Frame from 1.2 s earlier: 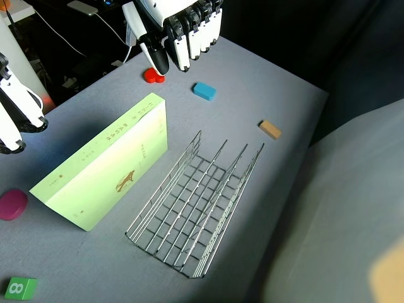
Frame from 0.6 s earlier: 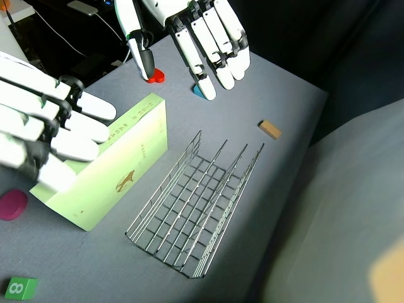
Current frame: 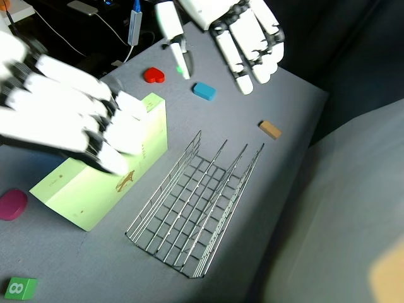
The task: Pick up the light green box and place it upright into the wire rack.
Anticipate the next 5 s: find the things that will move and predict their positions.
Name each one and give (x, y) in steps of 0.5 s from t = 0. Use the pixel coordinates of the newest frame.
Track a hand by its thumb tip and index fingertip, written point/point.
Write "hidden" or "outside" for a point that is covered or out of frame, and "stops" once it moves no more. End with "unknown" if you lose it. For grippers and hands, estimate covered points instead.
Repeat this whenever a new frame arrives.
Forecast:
light green box: (109, 161) (109, 161) (109, 161) (109, 161) (109, 161) (108, 161) (104, 160) (101, 152) (115, 145) (142, 147) (159, 149)
left robot hand: (106, 85)/(145, 114) (98, 104)/(169, 133) (100, 110)/(172, 133) (103, 116)/(175, 133) (103, 124)/(172, 135) (102, 131)/(155, 139) (102, 131)/(139, 137) (100, 119)/(144, 126) (110, 96)/(162, 103) (142, 100)/(194, 107) (161, 109)/(205, 117)
right robot hand: (188, 78)/(248, 93) (200, 79)/(256, 93) (204, 78)/(259, 91) (209, 76)/(262, 89) (211, 76)/(265, 88) (212, 75)/(265, 87) (212, 74)/(265, 86) stops

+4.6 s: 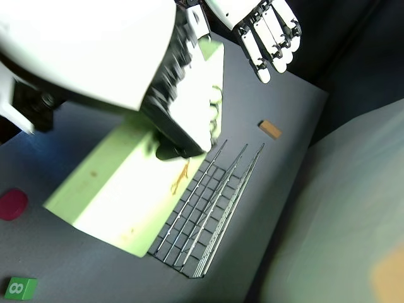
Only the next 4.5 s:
light green box: (148, 146) (161, 150) (170, 157) (175, 165) (174, 174) (173, 182) stops
left robot hand: (148, 101)/(201, 109) (164, 112)/(206, 119) (171, 123)/(210, 128) (175, 135)/(211, 137) (172, 145)/(208, 147) (170, 154)/(209, 156) (168, 153)/(223, 157) (165, 136)/(236, 140) (129, 104)/(201, 162) (66, 123)/(126, 159)
right robot hand: (214, 71)/(266, 82) (211, 72)/(263, 84) (209, 73)/(261, 85) (208, 73)/(259, 86) (207, 73)/(259, 86) (207, 73)/(259, 86) (208, 73)/(259, 86) (196, 74)/(249, 90) (164, 85)/(218, 107) (152, 89)/(207, 111)

